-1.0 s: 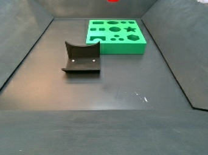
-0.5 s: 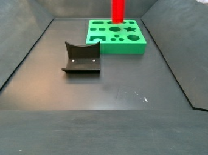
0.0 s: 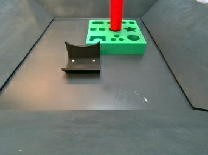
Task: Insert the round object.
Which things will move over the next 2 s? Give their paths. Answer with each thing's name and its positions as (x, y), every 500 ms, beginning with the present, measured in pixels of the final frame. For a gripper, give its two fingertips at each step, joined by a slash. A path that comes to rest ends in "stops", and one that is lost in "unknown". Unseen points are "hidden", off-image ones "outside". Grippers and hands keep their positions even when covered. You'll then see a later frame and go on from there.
red round peg: (116, 14) (112, 14) (113, 15) (116, 16) (117, 17)
robot gripper: outside (105, 1)/(120, 2) (107, 1)/(122, 2) (109, 4)/(124, 5) (110, 8)/(125, 9)

